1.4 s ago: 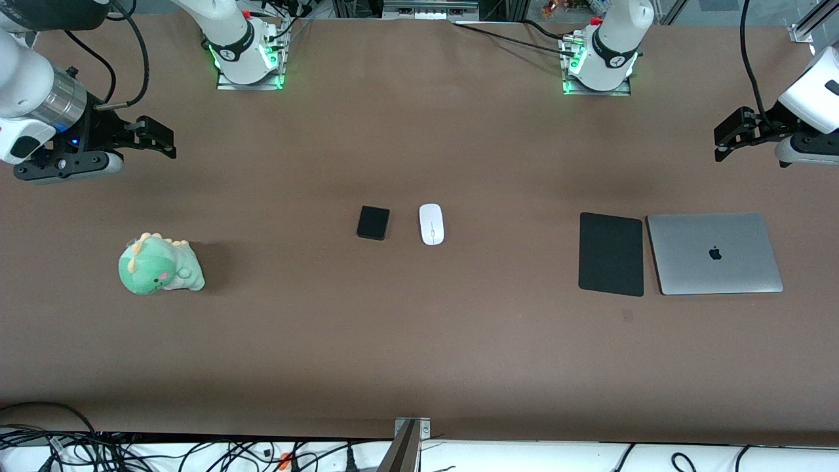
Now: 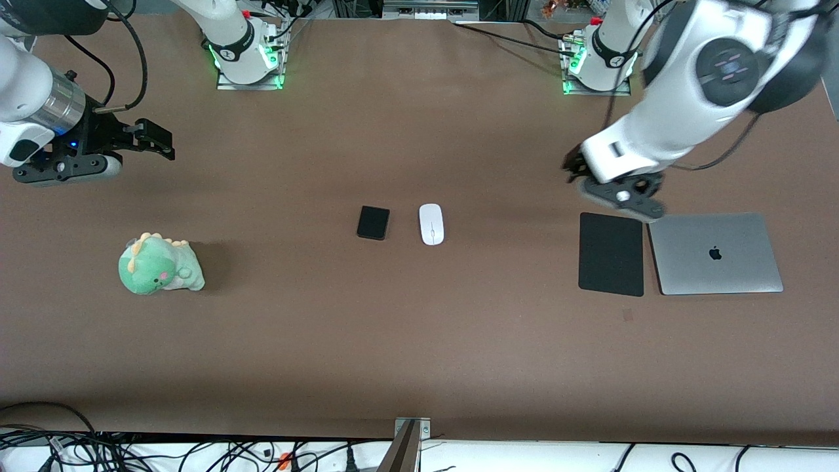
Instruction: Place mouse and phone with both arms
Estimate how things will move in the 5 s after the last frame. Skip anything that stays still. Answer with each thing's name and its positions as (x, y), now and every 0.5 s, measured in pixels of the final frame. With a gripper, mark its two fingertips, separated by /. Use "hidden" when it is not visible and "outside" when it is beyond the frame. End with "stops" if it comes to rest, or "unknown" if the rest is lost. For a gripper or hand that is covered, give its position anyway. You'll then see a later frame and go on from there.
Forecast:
white computer mouse: (431, 224) (431, 224) (431, 224) (431, 224) (431, 224) (466, 230) (542, 232) (607, 237) (620, 238) (614, 242) (613, 243)
robot's left gripper: (575, 178)/(620, 195) (454, 205)/(494, 212) (418, 218)/(452, 221) (412, 217)/(444, 222) (418, 221)/(441, 223) (437, 228)/(461, 225) (528, 221)/(556, 221) (607, 220)/(634, 226) (609, 228)/(633, 234) (603, 234)/(625, 240) (604, 237)/(640, 245)
robot's right gripper: (123, 162)/(171, 156) (128, 165)/(174, 159) (128, 166)/(175, 159) (128, 166)/(175, 159) (128, 166)/(175, 160) (136, 170)/(182, 164) (226, 194)/(268, 196) (320, 216)/(356, 223) (349, 224)/(382, 230) (359, 218)/(391, 224) (361, 217)/(393, 223)

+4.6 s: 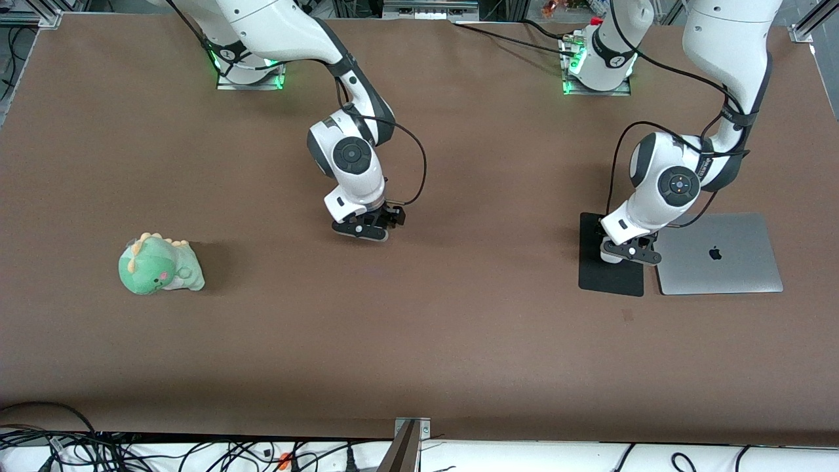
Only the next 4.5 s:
small black phone: (374, 223) (374, 223) (374, 223) (374, 223) (358, 228) (299, 244) (242, 254) stops
robot's left gripper: (602, 236)/(624, 241) (610, 235)/(646, 244) (676, 188)/(726, 195) (722, 160)/(780, 165) (729, 160)/(789, 164) (727, 160)/(787, 165) (722, 158)/(781, 163) (722, 158)/(781, 162) (721, 157)/(780, 161) (707, 147)/(767, 153)
robot's right gripper: (360, 217)/(392, 224) (361, 217)/(393, 223) (357, 218)/(389, 223) (358, 216)/(389, 221) (358, 218)/(384, 222) (277, 241)/(307, 240) (227, 251)/(255, 249) (227, 252)/(261, 250) (210, 230)/(248, 227) (153, 174)/(198, 171)

